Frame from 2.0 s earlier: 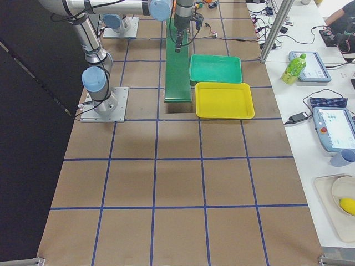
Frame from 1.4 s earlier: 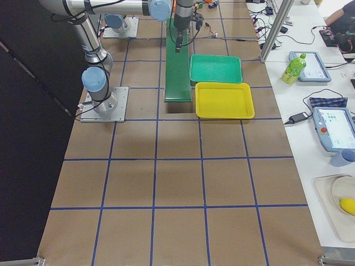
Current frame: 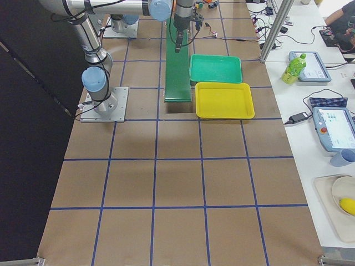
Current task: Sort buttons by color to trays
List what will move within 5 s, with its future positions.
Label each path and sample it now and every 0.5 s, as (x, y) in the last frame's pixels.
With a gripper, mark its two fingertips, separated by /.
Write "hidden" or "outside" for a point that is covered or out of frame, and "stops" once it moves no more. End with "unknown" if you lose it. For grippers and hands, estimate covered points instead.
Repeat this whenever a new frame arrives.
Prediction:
robot's left gripper: outside outside/(178, 4) (179, 1)/(178, 6) (178, 3)/(177, 8) (177, 5)/(176, 9) (176, 3)/(174, 8) outside/(178, 4) (184, 5)/(183, 10) (180, 15)/(180, 20) (179, 15)/(180, 20) (184, 4)/(184, 8)

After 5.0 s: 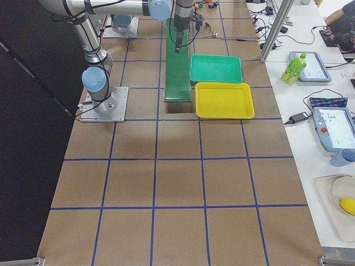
orange cylinder: hidden hidden hidden hidden hidden (177, 32) (177, 33) (177, 35) (177, 36) (177, 38) (178, 40)
robot's left gripper: (184, 5)/(184, 9) outside/(186, 1) outside/(187, 0) outside/(187, 3) (185, 1)/(186, 4) outside/(186, 1) outside/(185, 1) (179, 12)/(179, 14) (179, 20)/(179, 22) (180, 14)/(180, 19) outside/(186, 4)

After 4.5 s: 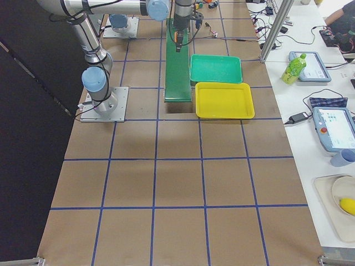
orange cylinder: (177, 38) (178, 40) (178, 42) (178, 44) (178, 45) (178, 47) (178, 49) (178, 51) (178, 52) (177, 54) (177, 55)
yellow push button: hidden hidden hidden (177, 29) (177, 30) (177, 31) (177, 33) (177, 35) (177, 36) (177, 38) (177, 39)
robot's left gripper: (180, 13)/(181, 18) outside/(186, 3) outside/(187, 1) outside/(188, 4) (193, 3)/(188, 7) (194, 3)/(189, 7) (193, 4)/(191, 6) (192, 4)/(190, 7) (187, 8)/(186, 11) (181, 21)/(182, 24) (178, 24)/(178, 27)

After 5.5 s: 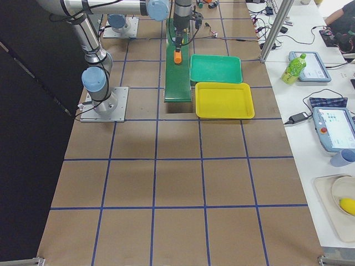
orange cylinder: (177, 57) (177, 59) (177, 60) (177, 62) (177, 64) (177, 66) (177, 68) (177, 70) (177, 72) (177, 74) (178, 76)
yellow push button: (177, 41) (177, 42) (177, 44) (177, 46) (177, 48) (177, 49) (177, 51) (177, 52) (178, 54) (178, 56) (178, 58)
yellow push button: hidden (180, 31) (180, 32) (180, 34) (180, 35) (180, 37) (180, 38) (180, 40) (180, 42) (180, 43) (180, 45)
robot's left gripper: (183, 12)/(186, 18) (191, 1)/(191, 6) outside/(193, 0) outside/(192, 1) outside/(194, 4) (202, 3)/(195, 6) (200, 3)/(197, 5) (194, 3)/(192, 5) (185, 12)/(185, 14) (178, 21)/(179, 24) (174, 24)/(176, 29)

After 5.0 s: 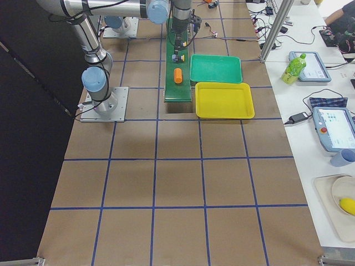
orange cylinder: (177, 75) (178, 78) (178, 80) (178, 83) (178, 85) (178, 88) (178, 90) (178, 93) (179, 98) (181, 109) (183, 120)
yellow push button: (178, 58) (178, 61) (178, 63) (178, 65) (178, 67) (178, 70) (180, 70) (182, 69) (188, 72) (201, 84) (213, 96)
yellow push button: (180, 44) (180, 47) (181, 49) (181, 51) hidden hidden hidden hidden hidden hidden (181, 66)
green push button: (212, 5) (212, 5) (212, 5) (212, 5) (212, 5) (212, 5) hidden hidden hidden hidden (177, 27)
robot's left gripper: (174, 25)/(175, 29) (182, 11)/(185, 18) outside/(199, 3) outside/(213, 3) (212, 0)/(214, 6) (212, 4)/(214, 9) (210, 3)/(211, 6) (197, 6)/(198, 9) (188, 17)/(188, 20) (179, 24)/(179, 27) (180, 22)/(178, 27)
robot's right gripper: (177, 43)/(176, 54) (177, 44)/(176, 54) (177, 44)/(175, 54) (179, 45)/(177, 56) (183, 52)/(183, 62) (183, 62)/(183, 72) (179, 67)/(179, 76) (177, 71)/(177, 76) (189, 66)/(189, 71) (212, 76)/(211, 81) (218, 92)/(217, 97)

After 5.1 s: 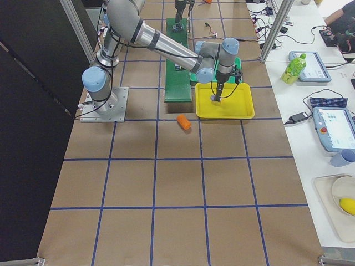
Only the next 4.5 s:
yellow push button: (181, 66) (181, 68) (181, 69) (182, 71) (182, 73) (188, 73) (202, 73) (211, 77) (215, 87) (219, 94)
green push button: hidden hidden (176, 50) hidden hidden hidden hidden (176, 57) (176, 59) (176, 60)
orange cylinder: (207, 1) (207, 1) (207, 1) (207, 1) (207, 1) (206, 0) (202, 0) (196, 3) (188, 10) (181, 15)
robot's left gripper: (181, 21)/(178, 26) (193, 4)/(192, 10) outside outside outside/(206, 0) outside/(205, 3) outside (195, 3)/(190, 5) (190, 9)/(185, 10) (183, 18)/(177, 19)
robot's right gripper: (218, 92)/(217, 97) (211, 70)/(209, 80) (190, 53)/(190, 63) (182, 61)/(182, 71) (180, 67)/(180, 76) (179, 73)/(179, 78) (191, 72)/(191, 76) (215, 79)/(214, 84) (218, 85)/(217, 92) (210, 66)/(209, 78)

